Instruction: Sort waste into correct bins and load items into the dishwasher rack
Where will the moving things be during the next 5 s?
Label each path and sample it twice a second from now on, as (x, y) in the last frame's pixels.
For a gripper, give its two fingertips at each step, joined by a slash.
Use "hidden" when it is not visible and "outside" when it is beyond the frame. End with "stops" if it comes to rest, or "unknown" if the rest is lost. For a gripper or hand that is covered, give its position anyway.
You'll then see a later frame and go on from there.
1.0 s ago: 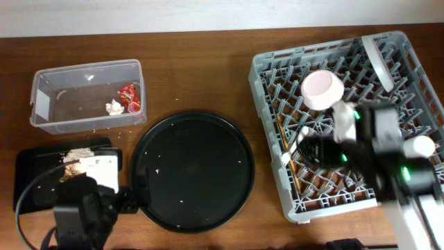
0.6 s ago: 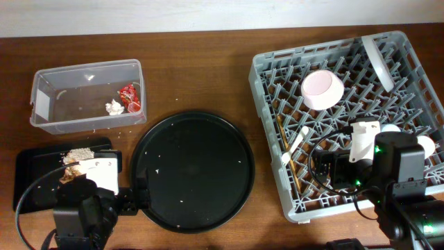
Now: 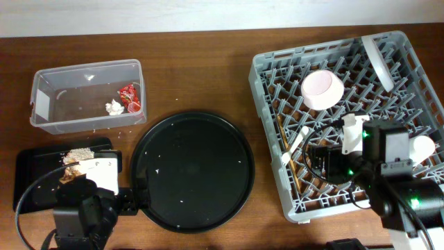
robot's left gripper: (104, 169)/(146, 169) (104, 170)/(146, 169) (104, 170)/(146, 170) (104, 170)/(146, 170) (104, 170)/(146, 170) (104, 170)/(146, 170) (108, 171)/(148, 171) (114, 152)/(153, 153) (123, 157)/(160, 161) stops
robot's right gripper: (310, 151)/(348, 148) (320, 176)/(360, 173) (321, 151)/(360, 150) (310, 151)/(346, 150) stops

